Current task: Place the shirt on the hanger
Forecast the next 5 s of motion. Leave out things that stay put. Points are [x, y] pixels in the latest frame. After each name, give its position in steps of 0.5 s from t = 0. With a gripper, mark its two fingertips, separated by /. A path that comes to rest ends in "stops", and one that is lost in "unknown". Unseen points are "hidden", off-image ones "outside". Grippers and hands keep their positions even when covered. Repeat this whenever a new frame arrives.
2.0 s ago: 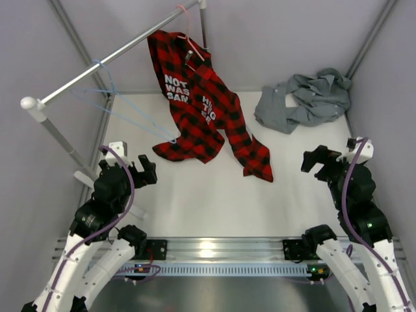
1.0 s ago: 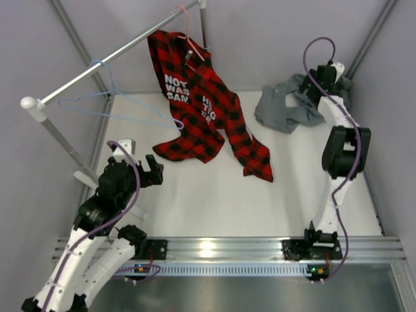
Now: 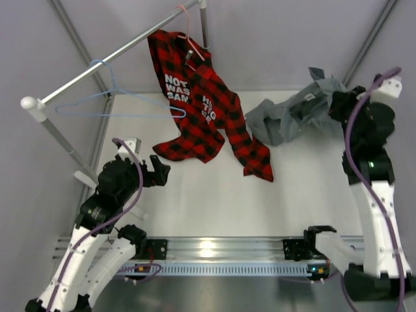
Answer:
grey button-up shirt: [302, 114] [307, 169] [289, 177] [283, 169] [245, 144] [231, 202] [231, 208] [227, 211] [226, 211] [231, 208] [233, 208]
robot's left gripper: [146, 166]/[168, 167] [151, 154]/[170, 158] [221, 161]/[231, 169] [246, 160]/[247, 161] [177, 101]/[177, 101] [228, 169]/[228, 169] [225, 174]/[225, 174] [226, 179]/[226, 179] [225, 180]/[226, 181] [192, 160]/[212, 172] [193, 175]/[213, 185]
robot's right gripper: [336, 93]/[337, 93] [313, 136]/[313, 135] [289, 128]/[289, 128] [287, 122]/[288, 121] [312, 92]/[312, 91] [278, 153]/[280, 152] [273, 156]/[291, 146] [236, 175]/[244, 153] [227, 164]/[228, 164] [253, 158]/[254, 157] [253, 170]/[254, 169]

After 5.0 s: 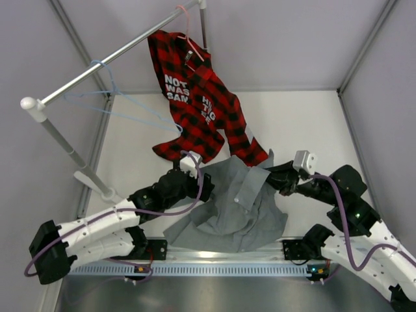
grey button-up shirt: [233, 208] [232, 210] [231, 213] [232, 210] [224, 204] [221, 201] stops
robot's left gripper: [193, 175]/[213, 185] [202, 161]/[222, 171] [220, 172]/[226, 178] [194, 162]/[194, 162] [150, 170]/[150, 170] [153, 173]/[172, 164] [184, 170]/[199, 170] [191, 171]/[202, 173] [196, 173]/[196, 173] [197, 179]/[198, 179] [198, 179]/[198, 179]
robot's right gripper: [253, 170]/[254, 169] [252, 186]/[252, 184] [252, 191]/[252, 190] [252, 179]/[253, 178] [235, 164]/[235, 163] [217, 154]/[218, 153] [212, 152]/[212, 151] [206, 151]/[206, 151] [195, 162]/[207, 149] [168, 132]/[180, 115] [146, 133]/[150, 126]

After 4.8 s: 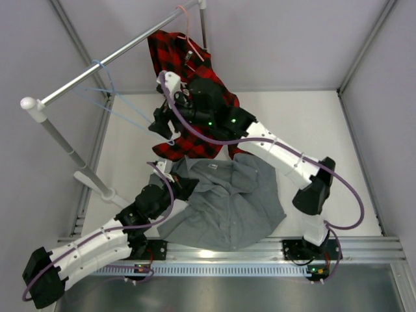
grey button-up shirt: [221, 201] [221, 201] [221, 201] [221, 201] [221, 201] [221, 201] [221, 201] [218, 198] [202, 195] [193, 193] [188, 198]
blue wire hanger: [122, 107] [121, 107] [117, 108] [117, 98] [127, 91] [177, 114] [230, 152] [240, 174] [224, 176] [222, 182] [223, 192]
robot's left gripper: [198, 179]/[198, 179] [197, 179]/[197, 179] [197, 180]/[197, 180] [196, 181]/[196, 181] [193, 182]/[193, 182] [188, 178]/[189, 178] [189, 172]/[189, 172] [190, 162]/[190, 162] [204, 167]/[205, 167] [186, 154]/[186, 154] [176, 159]/[176, 159]
robot's right gripper: [149, 129]/[158, 113] [147, 128]/[149, 125] [144, 123]/[144, 123] [141, 116]/[142, 115] [146, 111]/[147, 110] [190, 131]/[191, 130] [264, 179]/[265, 178] [263, 195]/[264, 194] [243, 194]/[243, 193] [242, 199]/[243, 198] [244, 215]/[244, 214]

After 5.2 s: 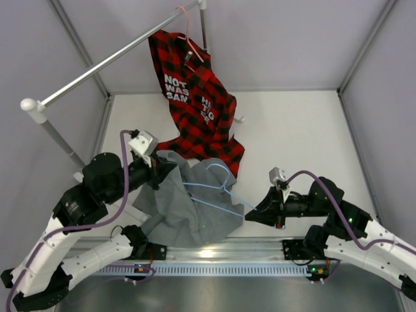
grey button-up shirt: [187, 201] [182, 200] [188, 180] [187, 182] [187, 183] [187, 183] [188, 184] [187, 179] [187, 176] [192, 178] [194, 185]
blue wire hanger: [223, 195] [218, 181] [244, 161] [231, 178] [225, 171] [222, 158] [216, 155] [217, 154] [222, 155] [229, 159] [234, 166]
robot's left gripper: [175, 163]/[176, 163] [181, 175]/[181, 176] [179, 144]/[179, 144] [186, 140]/[186, 140] [188, 146]/[188, 146] [197, 150]/[198, 150] [208, 154]/[208, 154] [216, 159]/[216, 159] [222, 154]/[231, 174] [203, 111]/[217, 140] [227, 127]/[227, 150]
robot's right gripper: [245, 217]/[245, 216] [236, 204]/[236, 204] [261, 177]/[262, 176] [250, 201]/[251, 200] [243, 193]/[244, 192] [236, 178]/[237, 177] [229, 174]/[229, 173] [227, 172]/[227, 172] [226, 173]/[227, 172] [233, 174]/[233, 173] [241, 180]/[241, 180]

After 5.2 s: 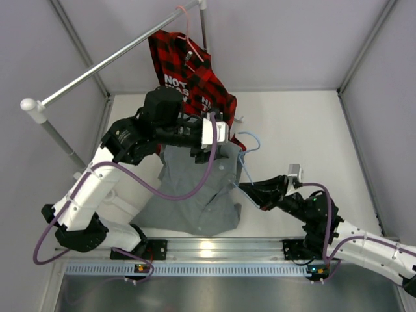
grey button-up shirt: [195, 187] [193, 193] [191, 198] [190, 199] [187, 197] [187, 196] [187, 196] [187, 193] [191, 191] [195, 192] [199, 191]
blue wire hanger: [235, 168] [228, 176] [226, 183] [214, 176] [188, 157] [185, 153] [185, 153] [182, 153] [182, 155] [184, 157] [189, 165]
robot's left gripper: [229, 133]/[228, 157] [226, 158]/[224, 171] [224, 174]/[223, 175] [215, 165]/[215, 166] [179, 150]/[180, 150] [182, 149]/[182, 150] [182, 149]/[183, 150] [178, 149]/[179, 149] [182, 157]/[183, 158] [177, 155]/[178, 155] [184, 167]/[185, 168]
robot's right gripper: [239, 184]/[240, 183] [236, 192]/[236, 191] [236, 193]/[236, 192] [255, 187]/[269, 166] [239, 181]/[251, 175] [217, 176]/[227, 176] [212, 177]/[216, 177] [230, 153]/[231, 153] [238, 130]/[239, 130] [239, 143]/[240, 143] [242, 133]/[243, 133]

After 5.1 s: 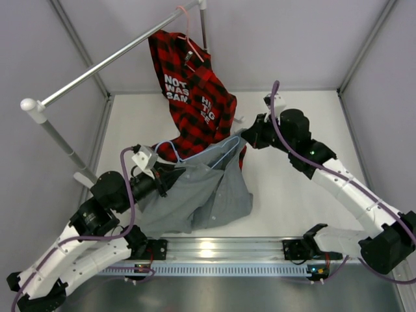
grey button-up shirt: [200, 191] [202, 180] [202, 177] [203, 180] [209, 186] [219, 199] [225, 207] [231, 200] [239, 194] [243, 191] [246, 189]
blue wire hanger: [190, 167] [192, 148] [197, 141] [203, 146] [218, 159] [235, 183] [239, 193] [260, 177] [280, 161] [281, 155] [281, 151]
robot's left gripper: [184, 167]/[185, 168] [185, 147]/[186, 148] [201, 141]/[201, 141] [199, 141]/[200, 142] [212, 157]/[212, 157] [232, 182]/[232, 183] [235, 189]/[234, 190] [182, 140]/[198, 164] [182, 164]/[197, 182] [178, 161]/[193, 177] [186, 163]/[202, 178]
robot's right gripper: [242, 134]/[243, 134] [240, 134]/[241, 133] [220, 153]/[221, 152] [220, 177]/[223, 175] [268, 183]/[277, 170] [243, 179]/[248, 160] [224, 171]/[224, 170] [248, 151]/[248, 150] [271, 131]/[272, 131] [274, 125]/[275, 124] [272, 123]/[273, 122]

